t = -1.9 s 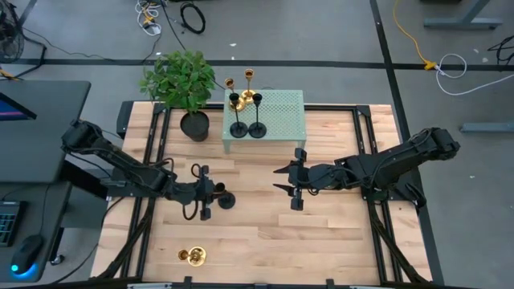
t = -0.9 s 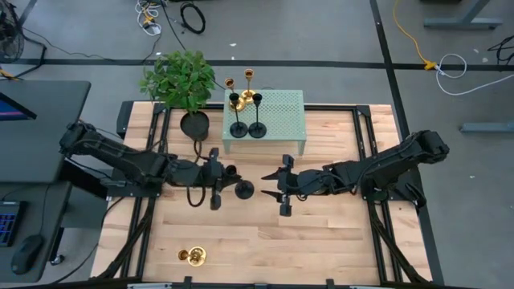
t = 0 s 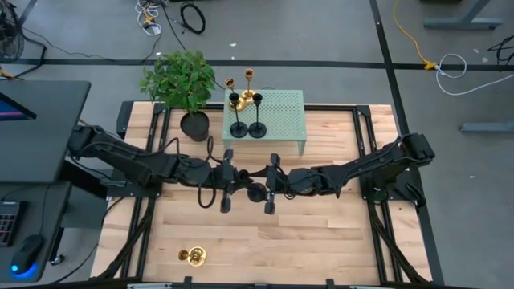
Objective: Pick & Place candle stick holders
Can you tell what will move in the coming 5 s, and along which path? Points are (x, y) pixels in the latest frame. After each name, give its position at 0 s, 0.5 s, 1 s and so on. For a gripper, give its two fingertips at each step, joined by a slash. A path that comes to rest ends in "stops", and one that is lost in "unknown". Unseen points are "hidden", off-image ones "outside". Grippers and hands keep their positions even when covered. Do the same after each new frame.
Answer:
black candlestick holder: (252, 185) (255, 185) (255, 185) (255, 184) (257, 183) (274, 165) (291, 147) (294, 130) (291, 122) (288, 119) (287, 118)
robot's left gripper: (255, 182)/(255, 183) (257, 183)/(257, 185) (257, 183)/(257, 185) (255, 179)/(255, 186) (250, 172)/(250, 187) (245, 170)/(246, 184) (240, 166)/(243, 180) (234, 164)/(238, 177) stops
robot's right gripper: (245, 187)/(247, 175) (247, 184)/(247, 180) (247, 183)/(247, 182) (248, 183)/(248, 183) (250, 182)/(250, 181) (265, 168)/(265, 168) (289, 144)/(289, 144) (288, 127)/(288, 126) (287, 118)/(287, 118) (283, 116)/(283, 116) (282, 117)/(283, 114)

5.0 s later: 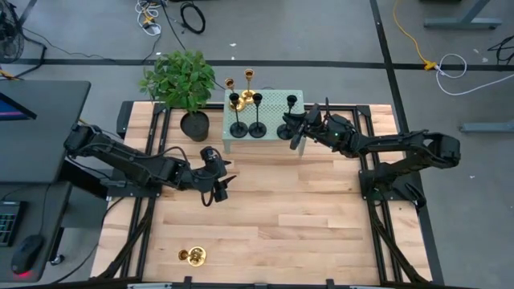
gold candlestick holder: (193, 256) (193, 256) (193, 256) (193, 256) (193, 256) (193, 256) (193, 256) (193, 256) (193, 256) (199, 251) (206, 244)
robot's left gripper: (232, 164)/(236, 175) (232, 164)/(236, 175) (231, 164)/(235, 177) (224, 175)/(227, 187) (208, 199)/(209, 212) (193, 219)/(192, 232) (189, 235)/(188, 249) (191, 249)/(189, 263) (195, 252)/(192, 267) (195, 255)/(194, 262) (200, 253)/(200, 254)
robot's right gripper: (282, 117)/(283, 114) (283, 116)/(286, 112) (289, 123)/(293, 115) (285, 146)/(288, 138) (285, 164)/(286, 155) stops

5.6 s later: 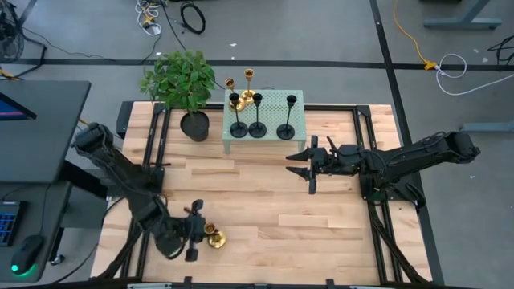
gold candlestick holder: (214, 236) (233, 213) (252, 190) (269, 171) (278, 169) (278, 167) (279, 166) (280, 164) (286, 158) (297, 144) (303, 123)
robot's left gripper: (219, 233)/(219, 233) (240, 207)/(240, 207) (254, 177)/(254, 178) (276, 166)/(276, 167) (285, 166)/(285, 166) (285, 166)/(285, 166) (285, 164)/(285, 167) (283, 161)/(281, 172) (271, 157)/(271, 167) (264, 171)/(264, 181) (260, 185)/(261, 194)
robot's right gripper: (285, 168)/(286, 159) (285, 168)/(286, 159) (279, 169)/(280, 160) (275, 169)/(276, 160) (275, 169)/(276, 160) (275, 166)/(275, 164) (275, 166)/(275, 165) (275, 164)/(275, 163) (282, 159)/(282, 158) (294, 144)/(294, 144) (300, 125)/(300, 125)

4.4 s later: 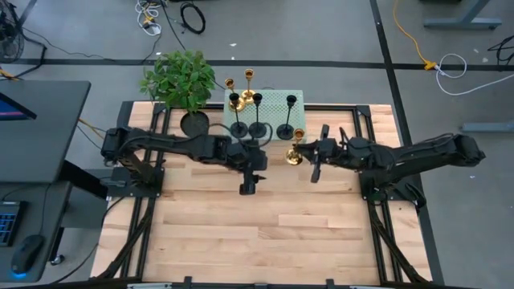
gold candlestick holder: (296, 148) (302, 127) (306, 109) (303, 97) (292, 90) (283, 87) stops
robot's left gripper: (265, 168)/(265, 178) (261, 183)/(261, 192) (260, 188)/(260, 197) (257, 191)/(257, 200) (256, 189)/(256, 198) (256, 189)/(256, 198) (256, 189)/(256, 198) (256, 189)/(256, 198) (256, 189)/(256, 198) (256, 187)/(257, 197) (246, 179)/(247, 190)
robot's right gripper: (292, 148)/(292, 148) (299, 128)/(299, 128) (306, 109)/(306, 109) (301, 97)/(301, 97) (289, 89)/(289, 89) (281, 89)/(281, 89) (281, 89)/(282, 87) (280, 89)/(282, 86) (281, 90)/(285, 84) (288, 95)/(293, 87) (299, 127)/(301, 118)

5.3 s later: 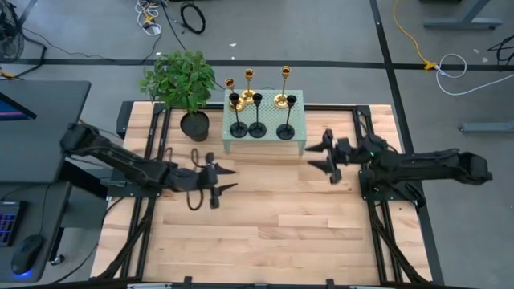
robot's left gripper: (236, 173)/(238, 184) (213, 166)/(214, 176) (208, 171)/(208, 181) (208, 170)/(209, 180) (207, 169)/(207, 179) (202, 164)/(202, 174) (199, 158)/(200, 168) (192, 150)/(193, 159) (192, 150)/(193, 159) (193, 143)/(195, 152) (201, 163)/(200, 172)
robot's right gripper: (305, 160)/(304, 148) (303, 177)/(304, 165) (304, 183)/(304, 171) (306, 185)/(306, 173) (311, 181)/(311, 169) (333, 165)/(331, 153) (354, 143)/(352, 133) (352, 145)/(350, 135) (326, 164)/(327, 153) (322, 168)/(323, 157) (322, 168)/(323, 157)

